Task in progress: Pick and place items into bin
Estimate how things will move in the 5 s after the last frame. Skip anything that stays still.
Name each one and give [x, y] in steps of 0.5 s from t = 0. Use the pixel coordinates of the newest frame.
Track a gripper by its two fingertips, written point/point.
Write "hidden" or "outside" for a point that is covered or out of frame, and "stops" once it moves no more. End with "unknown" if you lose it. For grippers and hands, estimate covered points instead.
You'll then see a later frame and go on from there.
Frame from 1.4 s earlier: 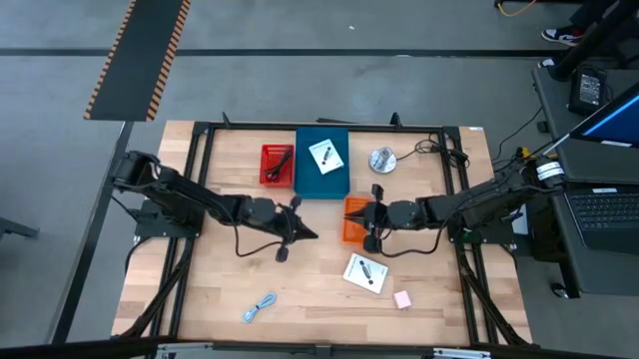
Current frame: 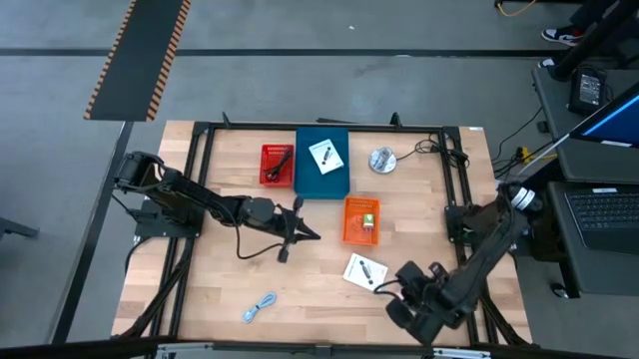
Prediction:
pink charger block: hidden hidden hidden hidden hidden hidden hidden [385, 276] [381, 266] [372, 250] [365, 234]
robot's left gripper: [321, 239]/[321, 239] [319, 247]/[319, 247] [316, 253]/[316, 253] [316, 253]/[316, 253] [316, 253]/[316, 253] [316, 253]/[316, 253] [316, 251]/[316, 251] [318, 240]/[318, 240] [318, 232]/[318, 232] [319, 225]/[319, 225] [319, 218]/[319, 218]
robot's right gripper: [404, 289]/[404, 289] [405, 307]/[406, 306] [400, 310]/[410, 303] [399, 305]/[411, 297] [396, 302]/[409, 295] [400, 302]/[409, 297] [392, 302]/[400, 296] [384, 284]/[391, 276] [378, 266]/[384, 258] [370, 256]/[374, 246] [362, 240]/[365, 230]

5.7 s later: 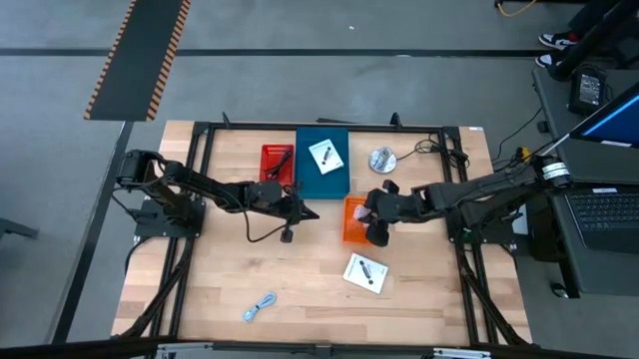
robot's left gripper: [319, 218]/[319, 218] [319, 217]/[319, 217] [319, 217]/[319, 217] [319, 217]/[319, 217] [319, 217]/[319, 217] [318, 221]/[318, 221] [310, 247]/[310, 248] [284, 279]/[284, 279] [259, 301]/[259, 301] [261, 298]/[262, 302] [258, 305]/[263, 314]
robot's right gripper: [360, 219]/[363, 210] [357, 223]/[360, 214] [354, 226]/[358, 217] [354, 226]/[358, 216] [353, 219]/[355, 215] [343, 228]/[343, 228] [340, 243]/[340, 243] [345, 247]/[345, 247] [351, 265]/[351, 265] [355, 273]/[355, 273] [355, 274]/[355, 274]

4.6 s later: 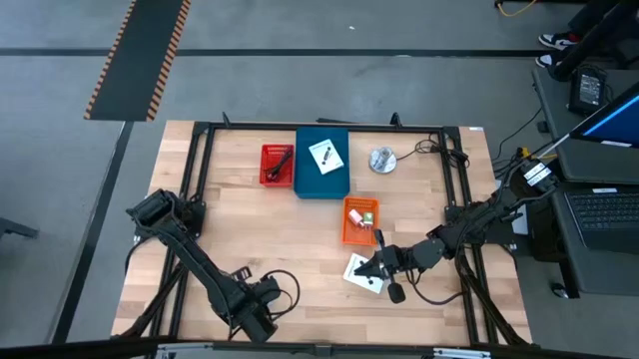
light blue coiled cable: hidden hidden hidden hidden hidden hidden [271, 298] [280, 297] [285, 255] [290, 213] [286, 165]
robot's left gripper: [260, 299]/[262, 305] [259, 304]/[263, 313] [257, 301]/[262, 310] [256, 308]/[257, 310] [253, 308]/[254, 310] [265, 299]/[265, 301] [271, 292]/[271, 294] [281, 295]/[281, 297] [283, 269]/[283, 271] [293, 216]/[294, 217] [287, 167]/[288, 169]
robot's right gripper: [355, 274]/[355, 274] [355, 274]/[355, 274] [355, 274]/[355, 274] [354, 275]/[354, 275] [353, 276]/[353, 276] [353, 276]/[353, 276] [353, 276]/[353, 276] [353, 276]/[353, 276] [353, 276]/[353, 276] [349, 262]/[349, 262] [344, 247]/[344, 246]

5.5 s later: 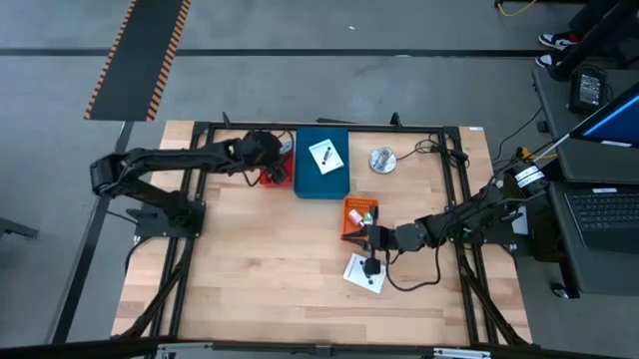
robot's left gripper: [281, 154]/[282, 155] [281, 160]/[283, 162] [276, 154]/[281, 159] [301, 178]/[302, 182] [312, 242]/[312, 242] [326, 258]/[325, 260] [335, 258]/[333, 267] [339, 264]/[336, 272] stops
robot's right gripper: [342, 238]/[342, 238] [342, 238]/[342, 238] [342, 239]/[343, 238] [338, 242]/[338, 242] [361, 258]/[361, 258] [383, 272]/[383, 272] [389, 268]/[389, 268] [392, 271]/[392, 271] [388, 270]/[388, 270] stops

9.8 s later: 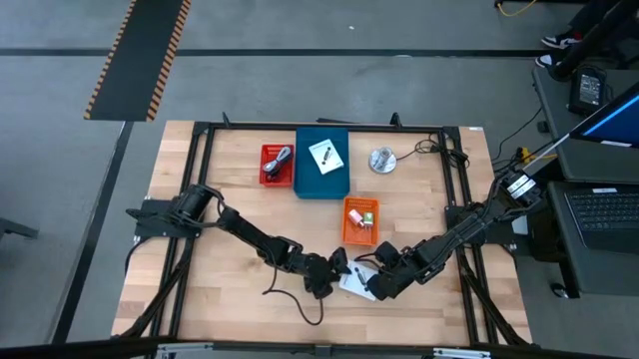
flat white product box: [360, 280] [361, 281] [358, 281] [352, 272] [336, 232] [323, 194] [323, 179] stops
robot's left gripper: [351, 272]/[343, 278] [351, 277]/[347, 280] [348, 279]/[347, 279] [342, 279]/[341, 280] [325, 256]/[325, 257] [311, 202]/[311, 203] [313, 187]/[313, 189] [315, 179]/[315, 180] stops
robot's right gripper: [380, 276]/[380, 276] [379, 276]/[379, 276] [373, 279]/[373, 279] [373, 276]/[373, 276] [365, 264]/[365, 264] [362, 253]/[362, 253] [361, 248]/[361, 248] stops

